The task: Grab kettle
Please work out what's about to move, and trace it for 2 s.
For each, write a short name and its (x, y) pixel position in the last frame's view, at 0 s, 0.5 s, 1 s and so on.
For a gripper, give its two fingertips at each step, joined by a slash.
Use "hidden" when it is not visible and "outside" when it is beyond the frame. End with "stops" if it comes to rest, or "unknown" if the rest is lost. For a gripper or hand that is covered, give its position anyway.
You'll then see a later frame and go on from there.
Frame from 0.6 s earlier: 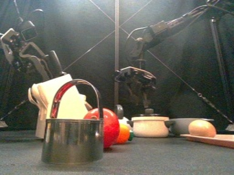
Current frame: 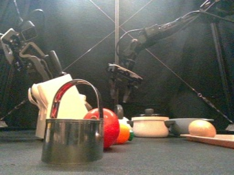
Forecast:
white kettle with gray handle: (120, 122) (120, 122) (120, 122) (121, 121) (121, 117)
right gripper: (113, 98)/(125, 102) (110, 108)/(122, 110) (113, 112)/(122, 111) (117, 112)/(121, 110) (117, 106)/(120, 105)

